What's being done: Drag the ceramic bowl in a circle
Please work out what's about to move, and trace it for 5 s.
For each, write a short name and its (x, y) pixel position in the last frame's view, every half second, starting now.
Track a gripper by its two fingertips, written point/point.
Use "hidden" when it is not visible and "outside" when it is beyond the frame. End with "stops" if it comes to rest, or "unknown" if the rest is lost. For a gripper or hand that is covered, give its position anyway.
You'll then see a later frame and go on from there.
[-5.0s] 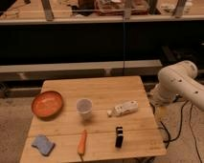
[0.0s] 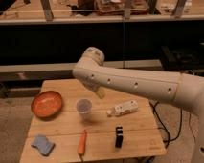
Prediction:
robot's right gripper: (102, 96)/(83, 82) (95, 95)/(76, 82) (90, 94)/(71, 82) (85, 93)/(66, 82) (82, 93)/(63, 82) (80, 93)/(61, 83) (78, 93)/(59, 84) (76, 94)/(56, 86) (73, 95)/(52, 89) (70, 98)/(49, 93) (70, 101)/(50, 96)

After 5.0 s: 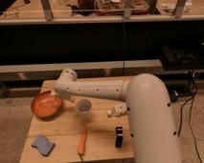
orange ceramic bowl: (47, 105) (49, 106) (51, 107) (53, 108) (55, 109) (57, 110) (59, 111) (61, 112) (63, 113) (65, 114) (67, 115)
clear plastic cup: (84, 109) (86, 110) (87, 110) (89, 111) (90, 112) (92, 113) (93, 114) (95, 115) (96, 115) (97, 116) (99, 117)
robot's right gripper: (70, 101)/(50, 96) (70, 102)/(50, 97) (71, 103)/(51, 98) (71, 104)/(52, 99) (70, 104)/(56, 101) (69, 105)/(60, 103) (71, 106)/(67, 105) (77, 109)/(74, 108) (83, 110)/(80, 109) (83, 112)/(80, 111) (83, 114)/(79, 113)

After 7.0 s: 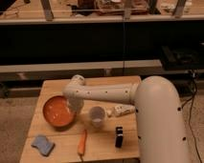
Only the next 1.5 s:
orange ceramic bowl: (59, 111) (55, 115) (54, 107) (54, 98)
robot's right gripper: (76, 114)/(72, 113) (71, 113)/(68, 113) (67, 108)/(63, 108) (67, 96)/(64, 96)

